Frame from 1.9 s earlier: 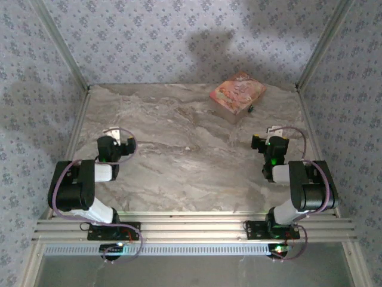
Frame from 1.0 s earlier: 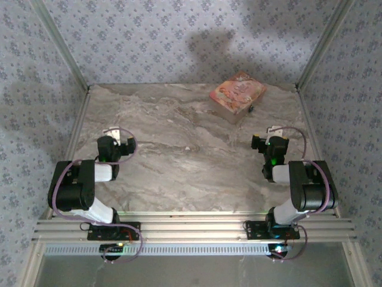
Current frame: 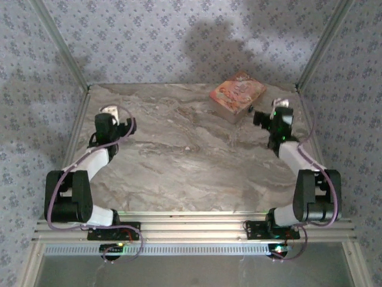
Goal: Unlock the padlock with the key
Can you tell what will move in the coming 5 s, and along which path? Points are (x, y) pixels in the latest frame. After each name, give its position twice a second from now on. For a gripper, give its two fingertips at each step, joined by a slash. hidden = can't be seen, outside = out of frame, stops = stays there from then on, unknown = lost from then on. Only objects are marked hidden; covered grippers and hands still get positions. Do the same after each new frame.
pink decorated box: (237, 97) (237, 97) (237, 97) (233, 104) (227, 109) (221, 114) (219, 112) (218, 115) (216, 118) stops
small blue padlock: (251, 109) (251, 109) (251, 109) (247, 117) (238, 124) (229, 131) (226, 128) (220, 132) (213, 136) stops
robot's left gripper: (111, 122)/(131, 120) (172, 109)/(187, 107) (192, 112)/(206, 111) (188, 121)/(202, 119) (178, 124)/(192, 121) (180, 122)/(193, 119) (185, 116)/(196, 113) (182, 114)/(193, 111) (172, 115)/(184, 112) (151, 99)/(160, 96) (157, 104)/(164, 102)
robot's right gripper: (260, 113)/(281, 116) (252, 85)/(269, 90) (249, 95)/(256, 97) (244, 109)/(249, 110) (219, 128)/(226, 129) (234, 113)/(248, 119) (238, 111)/(249, 117) (234, 121)/(244, 126) (228, 124)/(243, 128) (229, 120)/(244, 124) (226, 120)/(241, 124)

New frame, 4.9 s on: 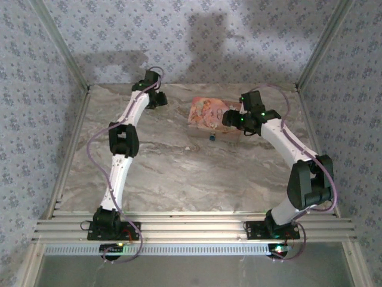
small silver key: (166, 105) (166, 105) (166, 105) (168, 110) (172, 122) (175, 133) (187, 134) (189, 129) (189, 127) (191, 128) (194, 130)
robot's left gripper: (156, 105)/(163, 103) (160, 103)/(166, 101) (163, 102)/(164, 102) (164, 111)/(164, 111) (164, 129)/(164, 129) (173, 130)/(173, 130) (186, 129)/(186, 129) (186, 124)/(186, 124) (186, 124)/(186, 124) (186, 125)/(186, 125) (179, 125)/(180, 125)
robot's right gripper: (226, 120)/(241, 124) (226, 119)/(241, 123) (225, 120)/(240, 123) (225, 123)/(240, 127) (224, 131)/(238, 136) (218, 134)/(229, 139) (205, 135)/(210, 138) (192, 133)/(197, 134) (189, 129)/(193, 130) (188, 130)/(188, 130) (197, 127)/(197, 127)

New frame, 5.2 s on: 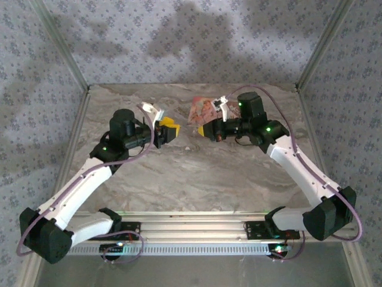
small silver key: (196, 130) (196, 140) (195, 143) (194, 142) (193, 140) (192, 138) (191, 135) (190, 137) (188, 132) stops
robot's left gripper: (174, 122)/(179, 127) (186, 129)/(190, 137) (192, 139)/(194, 145) (194, 144)/(194, 144) (191, 141)/(191, 141) (189, 138)/(189, 138) (187, 137)/(187, 137) (187, 135)/(187, 135) (185, 134)/(186, 135) (169, 130)/(178, 139) (180, 125)/(182, 129)
robot's right gripper: (199, 131)/(199, 131) (200, 140)/(200, 140) (198, 143)/(198, 143) (198, 142)/(199, 142) (208, 125)/(214, 122) (194, 133)/(200, 131) (191, 128)/(197, 131) (186, 129)/(190, 133) (187, 130)/(187, 130) (189, 116)/(189, 116) (186, 130)/(186, 130)

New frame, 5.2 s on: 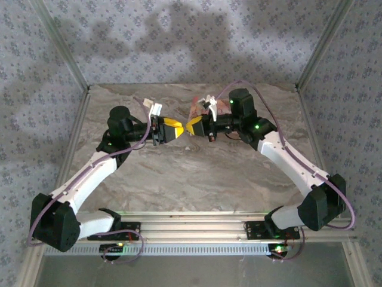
small silver key: (187, 130) (190, 128) (190, 130) (189, 130) (188, 130) (187, 131) (186, 132) (184, 133) (184, 134) (183, 136) (182, 137)
robot's left gripper: (182, 125)/(183, 129) (187, 128)/(188, 131) (190, 129)/(190, 132) (189, 130)/(189, 130) (186, 133)/(186, 133) (186, 132)/(186, 132) (177, 127)/(181, 133) (183, 131)/(185, 135) (184, 132)/(185, 135) (185, 133)/(185, 133) (180, 140)/(180, 140)
robot's right gripper: (187, 127)/(187, 127) (189, 122)/(189, 122) (187, 124)/(187, 124) (186, 125)/(189, 119) (187, 123)/(192, 120) (184, 125)/(184, 125) (183, 125)/(183, 125) (183, 129)/(183, 129) (182, 128)/(182, 128) (183, 128)/(183, 128) (199, 117)/(208, 116)

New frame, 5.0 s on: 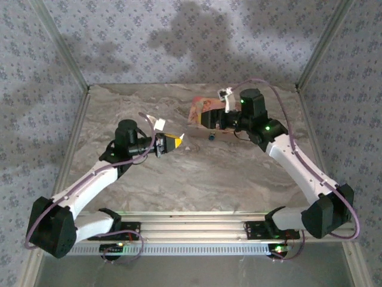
pink decorated box: (215, 119) (215, 119) (215, 119) (215, 119) (215, 118) (215, 117) (214, 122) (211, 127) (208, 132) stops
small blue padlock: (212, 136) hidden hidden hidden hidden hidden hidden hidden (204, 145) stops
small silver key: (182, 137) (177, 144) (174, 150) (173, 152) (173, 153) (173, 153) (175, 156) (180, 156) (192, 153) (196, 152) (198, 151)
robot's left gripper: (180, 140)/(180, 140) (175, 148)/(175, 148) (172, 152)/(172, 152) (171, 157)/(171, 157) (171, 157)/(171, 157) (171, 157)/(171, 157) (171, 158)/(171, 158) (179, 163)/(179, 163) (190, 158)/(190, 158) (196, 153)/(196, 153) (197, 154)/(197, 154)
robot's right gripper: (198, 117)/(207, 116) (212, 143)/(223, 144) (208, 137)/(217, 139) (209, 137)/(217, 139) (210, 136)/(217, 138) (211, 136)/(215, 137) (212, 138)/(213, 138) (206, 144)/(207, 145) (203, 145)/(204, 145) stops

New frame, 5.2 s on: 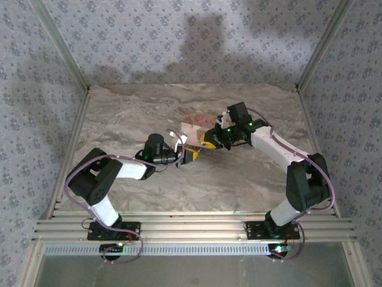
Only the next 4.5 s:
small silver key: (199, 151) (199, 149) (200, 148) (200, 148) (200, 146) (201, 145) (201, 144) (201, 144) (198, 149) (189, 151)
robot's left gripper: (197, 154)/(197, 154) (197, 151)/(197, 151) (198, 149)/(198, 149) (198, 149)/(198, 149) (199, 148)/(199, 148) (199, 146)/(199, 146) (199, 146)/(199, 146) (199, 146)/(199, 146) (198, 148)/(198, 148) (187, 156)/(187, 156)
robot's right gripper: (202, 142)/(204, 143) (202, 142)/(204, 143) (202, 142)/(203, 143) (203, 143)/(204, 144) (203, 142)/(205, 143) (203, 141)/(204, 141) (203, 140)/(204, 141) (203, 141)/(204, 142) (204, 141)/(205, 141) (210, 150)/(211, 151)

